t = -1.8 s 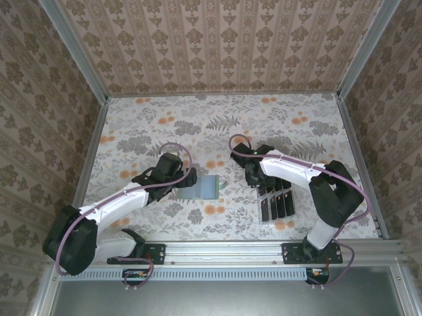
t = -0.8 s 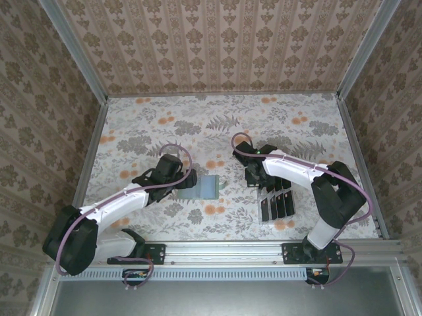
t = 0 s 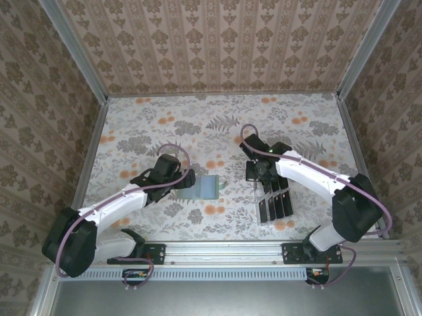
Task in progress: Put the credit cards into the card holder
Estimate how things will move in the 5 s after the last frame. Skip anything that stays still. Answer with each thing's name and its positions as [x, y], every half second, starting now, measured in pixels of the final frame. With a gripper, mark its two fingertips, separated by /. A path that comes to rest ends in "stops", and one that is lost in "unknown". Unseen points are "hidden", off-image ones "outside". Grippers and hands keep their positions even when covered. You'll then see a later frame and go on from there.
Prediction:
black credit card: [252, 171] [226, 174] [218, 180] [210, 185] [209, 185] [209, 185] [207, 184] [204, 181] [202, 179] stops
robot's left gripper: [168, 177]/[190, 175] [158, 178]/[180, 175] [153, 182]/[176, 178] [156, 183]/[178, 180] [166, 181]/[188, 181] [163, 184]/[186, 185] [161, 186]/[184, 185] stops
robot's right gripper: [256, 176]/[257, 176] [228, 171]/[229, 171] [202, 182]/[202, 182] [212, 183]/[212, 183] [212, 182]/[212, 182] [211, 182]/[212, 183] [210, 182]/[210, 182] [206, 178]/[207, 178] [205, 177]/[205, 177] [204, 177]/[204, 177] [202, 180]/[202, 180]

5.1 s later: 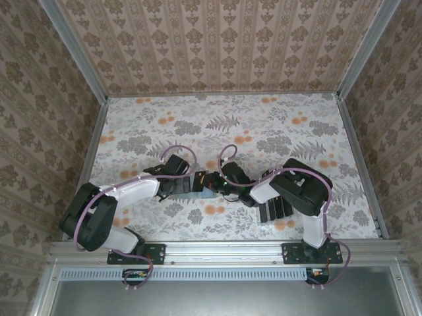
black credit card: [198, 182] [199, 184] [199, 185] [198, 187] [195, 186] [192, 185] [193, 186] [194, 187] [193, 187] [189, 188] [186, 188]
robot's left gripper: [160, 187]/[183, 185] [160, 187]/[183, 185] [160, 187]/[183, 185] [160, 187]/[183, 185] [160, 187]/[183, 185] [159, 187]/[182, 185] [154, 182]/[177, 178] [150, 188]/[172, 182] [151, 191]/[173, 185] stops
robot's right gripper: [202, 180]/[202, 180] [202, 182]/[203, 182] [202, 184]/[202, 184] [202, 186]/[202, 186] [198, 185]/[198, 185] [190, 181]/[194, 184] [193, 183]/[201, 186] [202, 183]/[205, 184] [201, 184]/[203, 184] [196, 184]/[197, 184] [193, 185]/[195, 186]

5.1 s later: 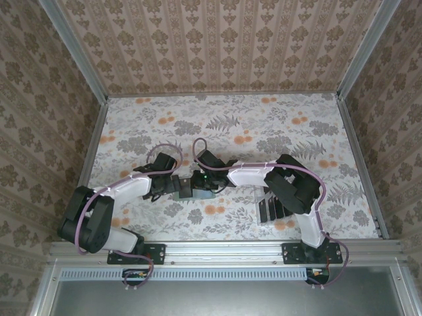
robot's left gripper: [152, 192]/[174, 186] [145, 185]/[167, 177] [145, 185]/[167, 177] [147, 194]/[169, 187] [148, 195]/[170, 188] [148, 194]/[170, 187] [151, 187]/[173, 181] [154, 188]/[176, 182] [159, 191]/[181, 186] [163, 192]/[185, 189] [167, 191]/[189, 190]
robot's right gripper: [192, 185]/[195, 186] [192, 180]/[199, 181] [194, 183]/[197, 183] [193, 189]/[195, 190] [189, 188]/[191, 188] [189, 183]/[195, 184] [199, 180]/[207, 180] [201, 183]/[210, 182] [195, 180]/[203, 181] [190, 180]/[198, 182] [188, 179]/[196, 182]

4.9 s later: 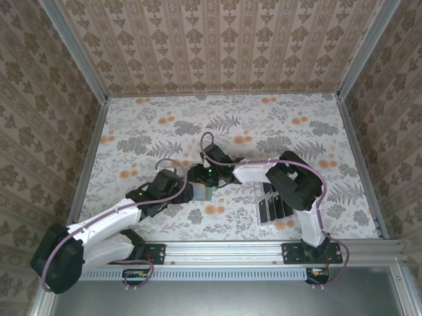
robot's left gripper: [166, 191]/[188, 189] [168, 192]/[190, 192] [167, 190]/[189, 190] [165, 190]/[187, 190] [165, 191]/[186, 190] [165, 191]/[186, 191] [165, 191]/[186, 191] [164, 191]/[186, 191] [155, 188]/[178, 186] [148, 189]/[170, 184] [152, 193]/[175, 188]

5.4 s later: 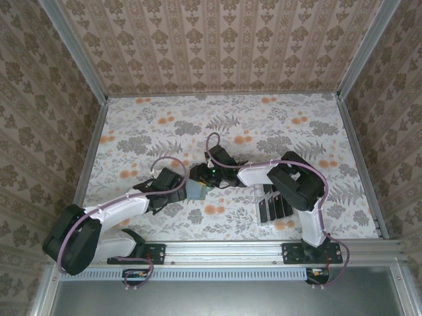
robot's right gripper: [191, 177]/[198, 180] [193, 178]/[201, 180] [195, 179]/[203, 181] [192, 179]/[200, 181] [186, 180]/[195, 182] [185, 180]/[194, 182] [184, 179]/[193, 181] [188, 178]/[196, 181] [187, 180]/[195, 182] [185, 179]/[193, 182] [182, 178]/[190, 181]

